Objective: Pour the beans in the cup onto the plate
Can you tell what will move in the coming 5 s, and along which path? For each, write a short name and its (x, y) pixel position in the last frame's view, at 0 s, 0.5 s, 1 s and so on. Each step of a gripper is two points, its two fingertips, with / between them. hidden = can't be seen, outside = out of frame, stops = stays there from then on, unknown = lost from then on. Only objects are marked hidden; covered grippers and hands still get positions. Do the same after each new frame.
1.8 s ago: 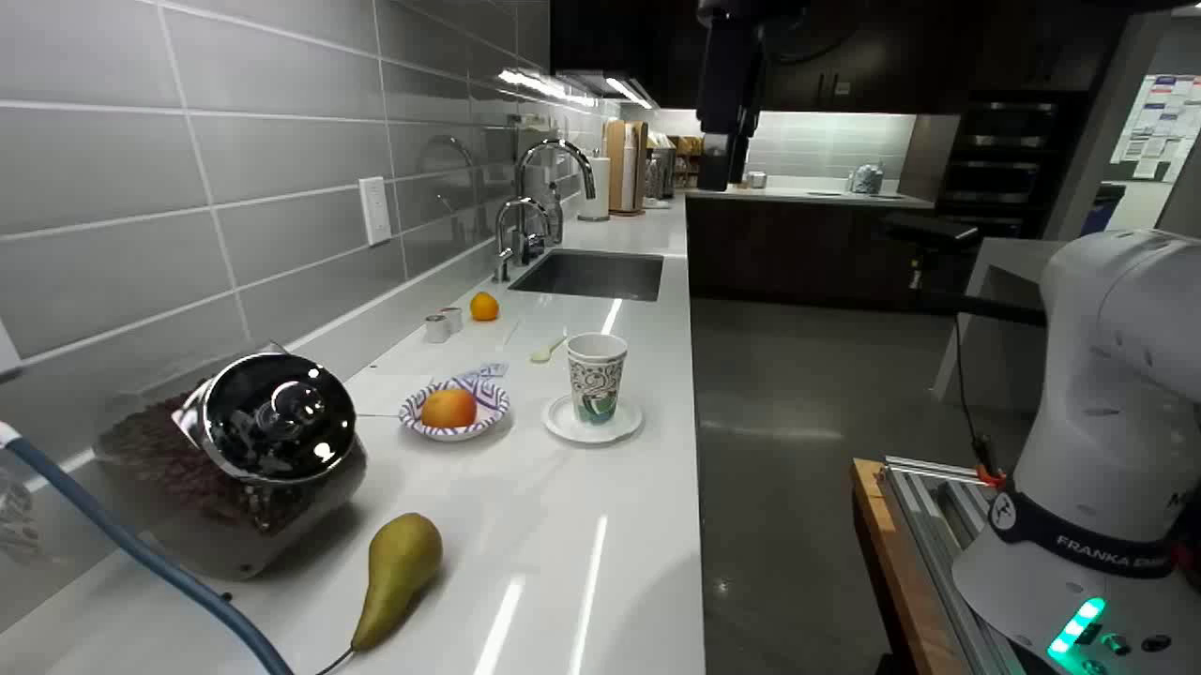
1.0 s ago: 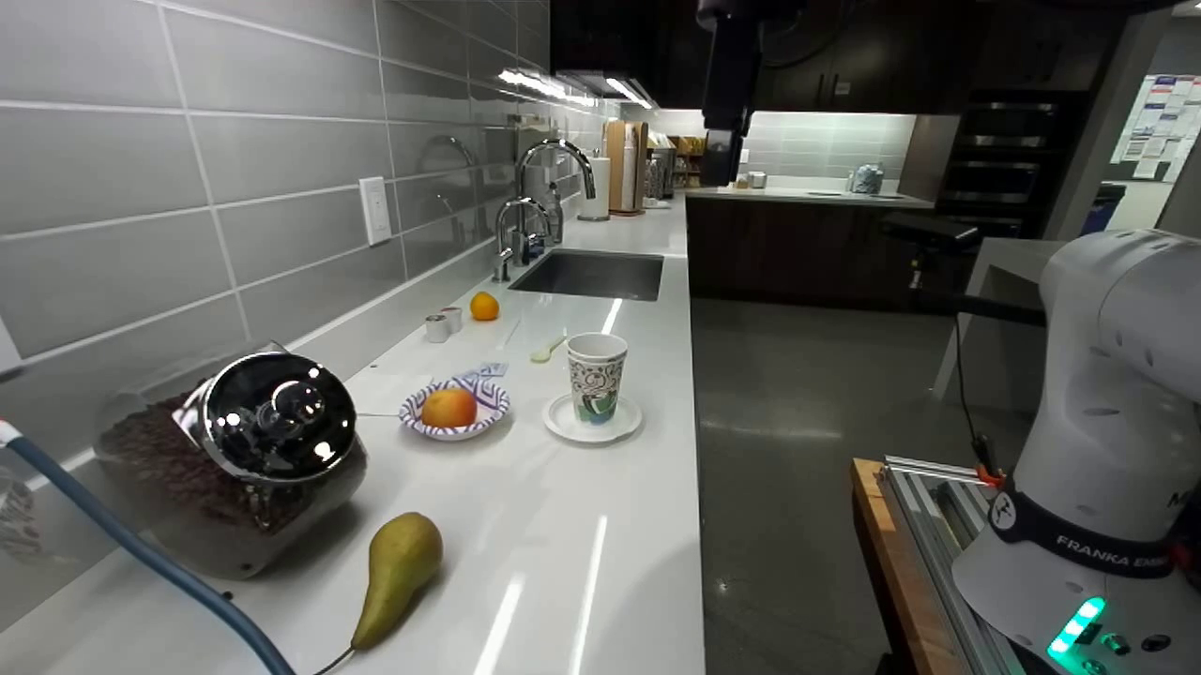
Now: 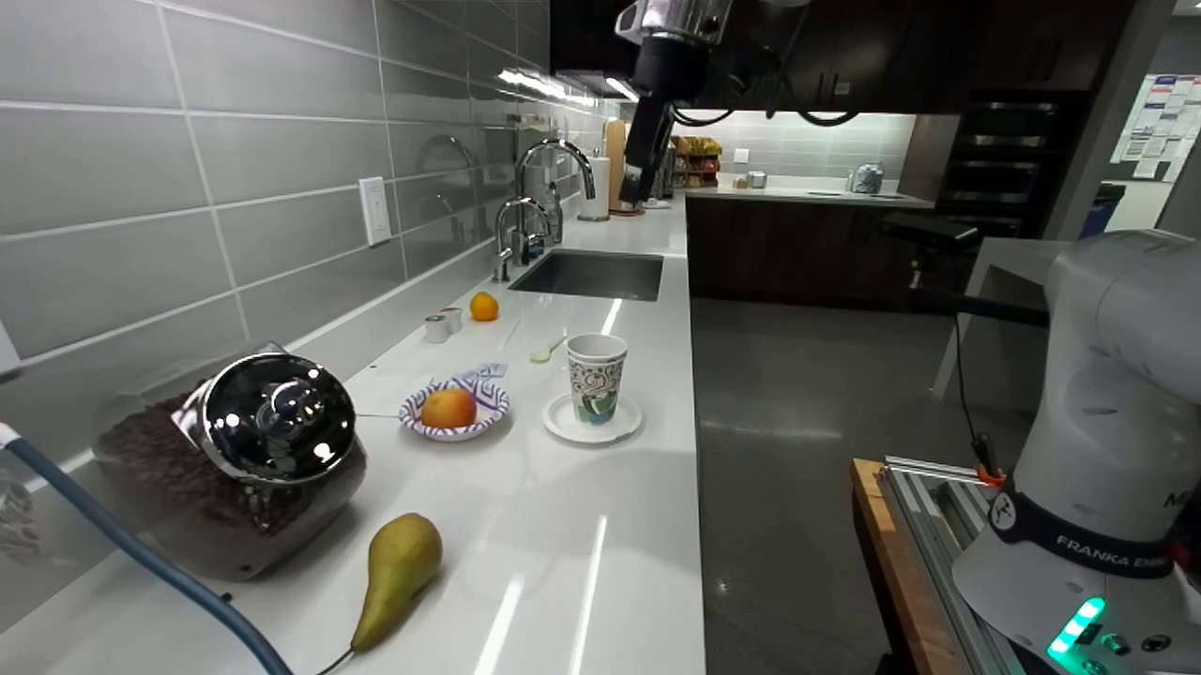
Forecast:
gripper: (639, 199)/(628, 202) (637, 245)/(622, 254) (640, 249)/(634, 262) (610, 279)/(623, 295) (594, 292)/(613, 309) (567, 311)/(591, 334) (553, 325)/(581, 348) (560, 330)/(587, 350) (571, 343)/(585, 352) (575, 348)/(577, 349) (568, 355)/(570, 356)

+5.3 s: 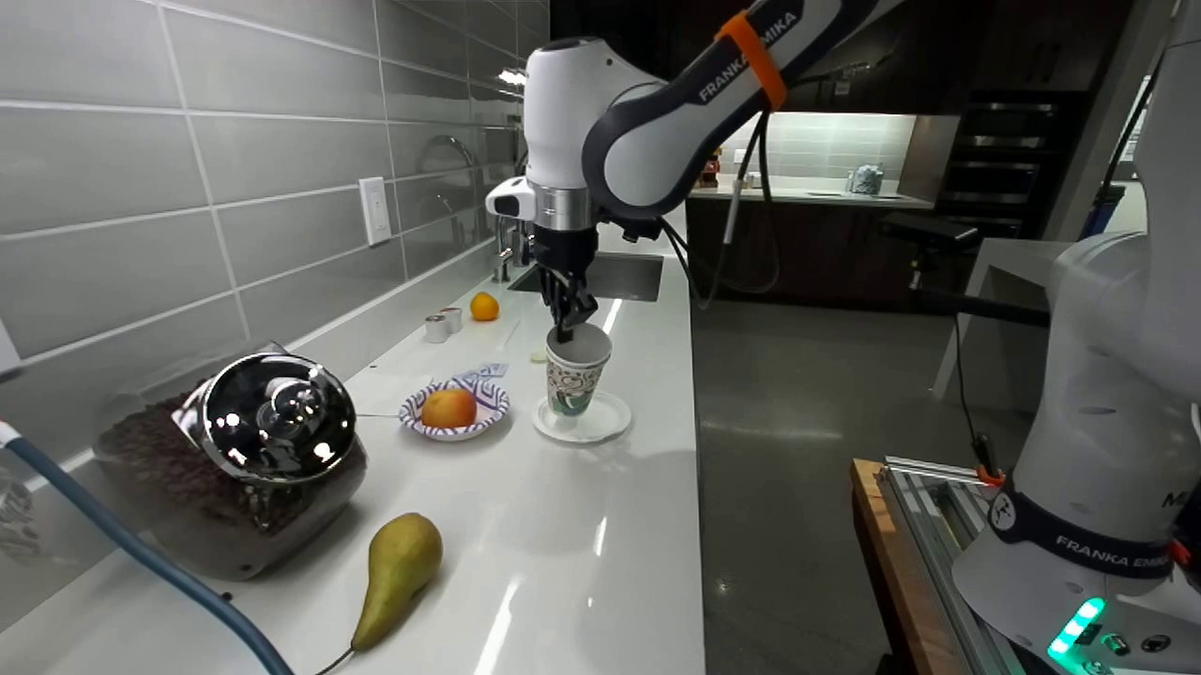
patterned paper cup: (576, 369) (581, 332) (590, 307) (593, 319) (606, 315) (608, 303) hidden hidden hidden (583, 310) (583, 303)
gripper: (562, 337)/(563, 338) (568, 279)/(569, 281) (583, 275)/(584, 277) (584, 297)/(585, 300) (595, 294)/(596, 297) (605, 268)/(606, 271) (591, 257)/(592, 260) (581, 275)/(582, 278) (574, 298)/(576, 300) (560, 304)/(562, 307) (561, 296)/(563, 299)

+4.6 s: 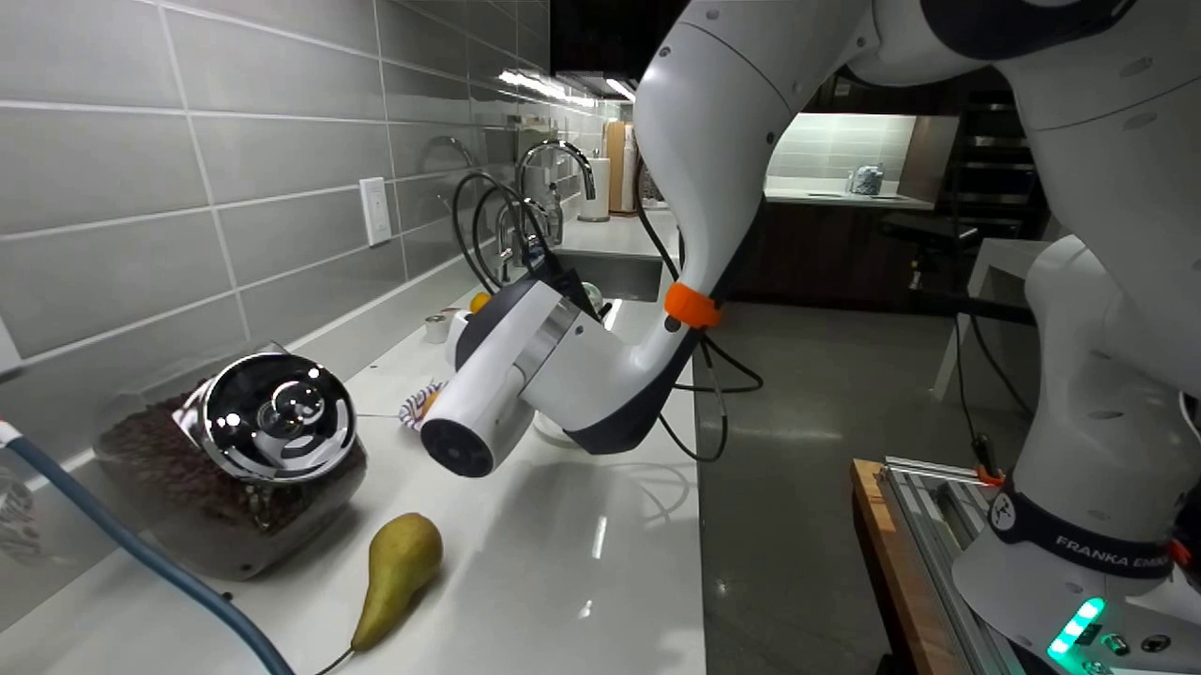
patterned paper cup: (580, 308) (583, 302) (592, 296) (599, 290) (601, 273) hidden (580, 236) (564, 273) (537, 321) (528, 375) (532, 400)
gripper: (560, 302)/(561, 304) (561, 296)/(563, 299) (565, 293)/(566, 296) (578, 278)/(579, 281) (574, 266)/(575, 269) (590, 210)/(591, 213) (586, 199)/(585, 202) (572, 245)/(572, 248) (542, 291)/(541, 294) (534, 341)/(533, 343) (538, 364)/(538, 366)

